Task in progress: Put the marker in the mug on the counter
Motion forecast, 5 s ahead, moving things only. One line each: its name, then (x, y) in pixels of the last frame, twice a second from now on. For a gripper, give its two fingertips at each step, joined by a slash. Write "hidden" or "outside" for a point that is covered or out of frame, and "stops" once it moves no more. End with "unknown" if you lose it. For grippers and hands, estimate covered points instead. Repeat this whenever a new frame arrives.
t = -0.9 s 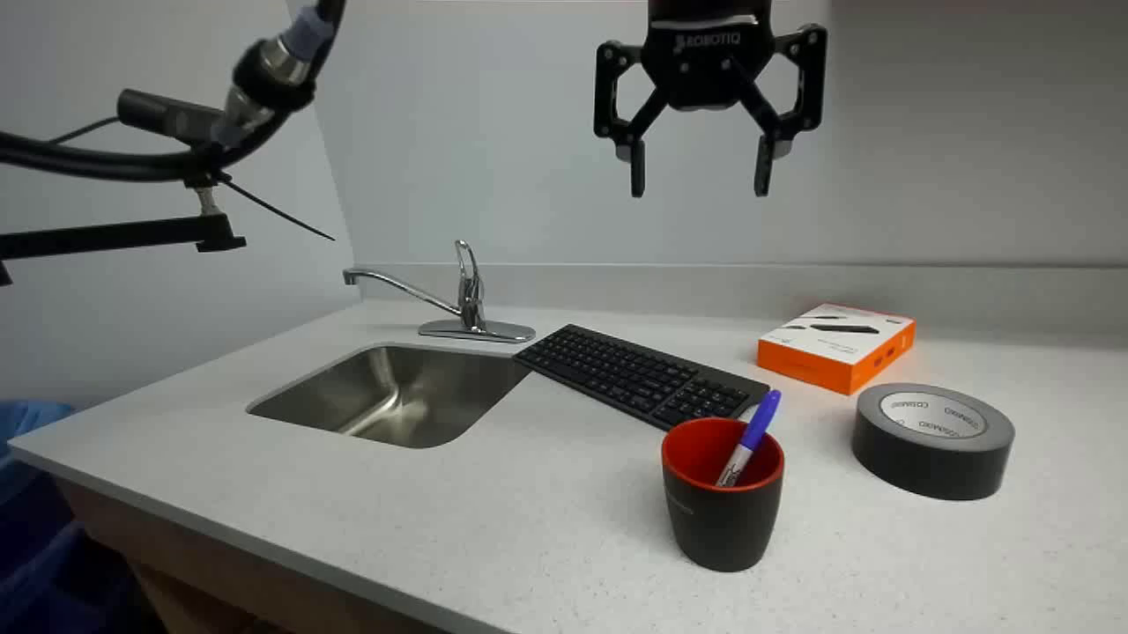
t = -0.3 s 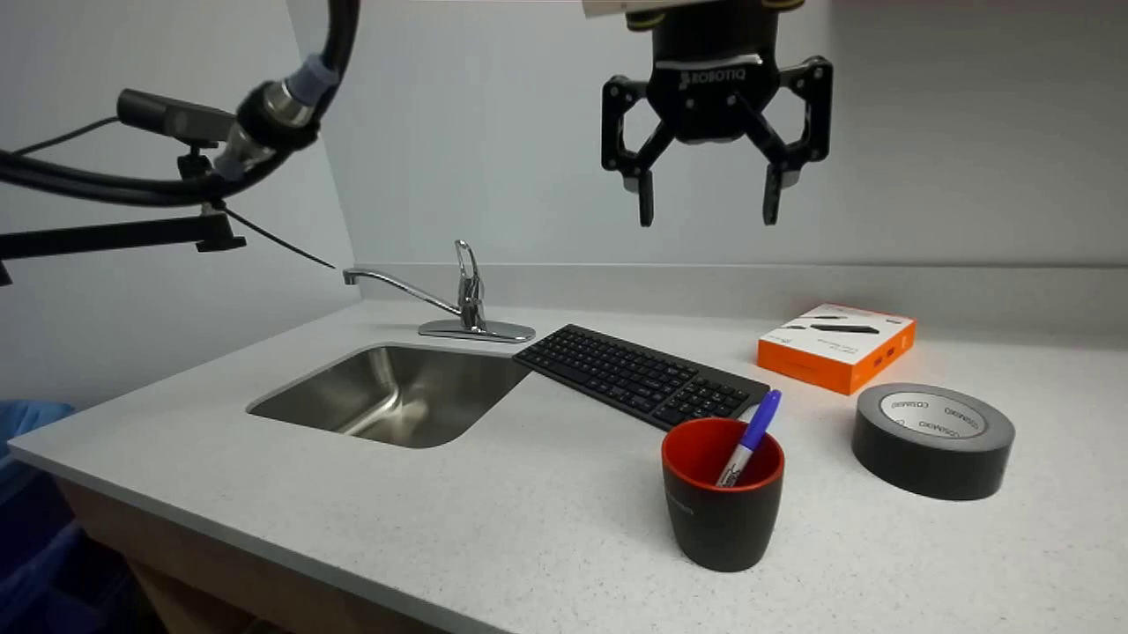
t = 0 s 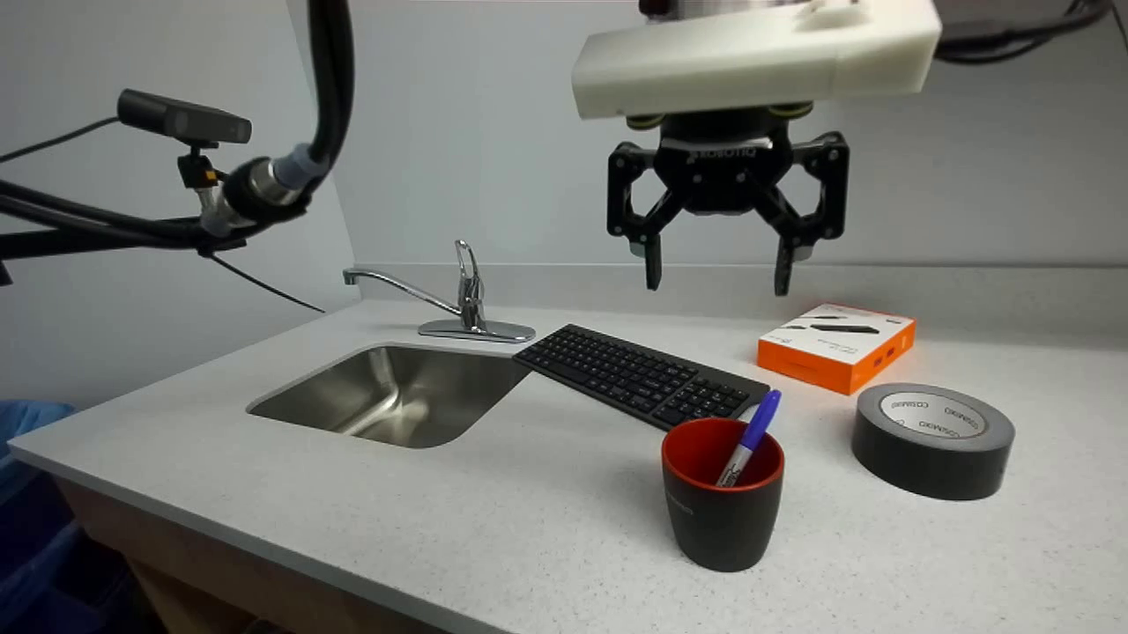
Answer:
blue-capped marker: (737, 461) (737, 461) (737, 461) (737, 461) (742, 462) (749, 463) (756, 465) (758, 444) (733, 439) (670, 471) (606, 503)
black robot gripper: (654, 289)/(781, 294) (662, 301)/(795, 314) (708, 329)/(843, 349) (705, 366)/(832, 396) (720, 387)/(822, 414) (744, 399)/(811, 417) (769, 411)/(801, 420) (774, 384)/(796, 390) (747, 373)/(769, 378) (683, 409)/(704, 413) (619, 444)/(639, 448)

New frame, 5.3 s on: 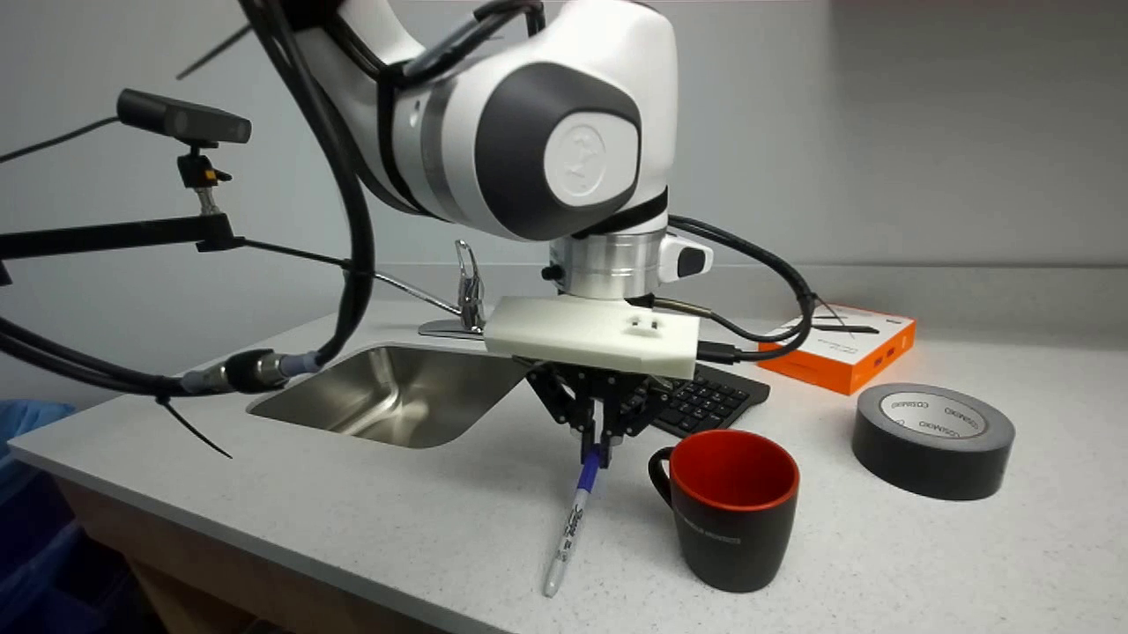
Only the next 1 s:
black robot gripper: (585, 463)/(604, 467) (590, 452)/(645, 458) (596, 440)/(686, 449)

